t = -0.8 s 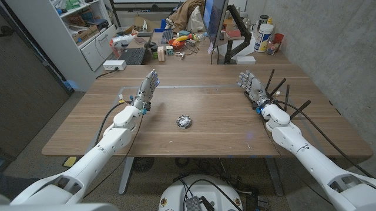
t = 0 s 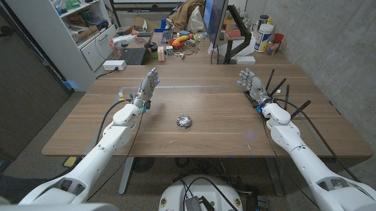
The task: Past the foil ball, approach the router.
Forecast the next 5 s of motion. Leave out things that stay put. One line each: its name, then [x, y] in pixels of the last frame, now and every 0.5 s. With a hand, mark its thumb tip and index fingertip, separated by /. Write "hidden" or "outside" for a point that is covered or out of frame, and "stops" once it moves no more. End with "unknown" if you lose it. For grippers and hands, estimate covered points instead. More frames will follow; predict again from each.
right robot hand: [247, 69]/[241, 72] [249, 68]/[243, 69] [250, 66]/[244, 67] [252, 65]/[246, 65] [255, 62]/[249, 64] [257, 61]/[252, 62] [257, 62]/[254, 62] [256, 64]/[257, 65] [255, 68]/[257, 67] [254, 72]/[256, 68] [253, 75]/[256, 70]

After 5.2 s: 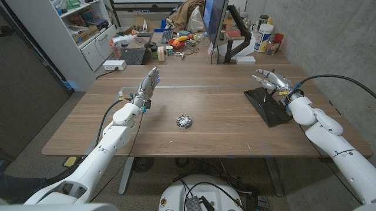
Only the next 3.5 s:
right robot hand: [253, 76]/[256, 70] [253, 80]/[257, 74] [253, 83]/[257, 77] [253, 86]/[258, 81] [251, 89]/[256, 84] [249, 91]/[254, 86] [248, 93]/[253, 87] [247, 94]/[252, 88]

